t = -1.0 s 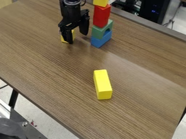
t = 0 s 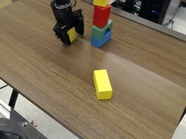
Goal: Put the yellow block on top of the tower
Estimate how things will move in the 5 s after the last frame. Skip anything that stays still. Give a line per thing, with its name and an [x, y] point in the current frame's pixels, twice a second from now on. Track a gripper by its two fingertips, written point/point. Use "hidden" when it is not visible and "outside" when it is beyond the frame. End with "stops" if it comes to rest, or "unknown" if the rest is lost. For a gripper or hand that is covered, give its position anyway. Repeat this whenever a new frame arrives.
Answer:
small yellow cube: [68, 35] [69, 31] [63, 26] [57, 13] [57, 1] hidden hidden hidden hidden hidden hidden
black robot gripper: [68, 44]/[82, 34] [67, 39]/[77, 31] [60, 33]/[69, 26] [54, 20]/[63, 12] [52, 8]/[61, 0] outside outside outside outside outside outside

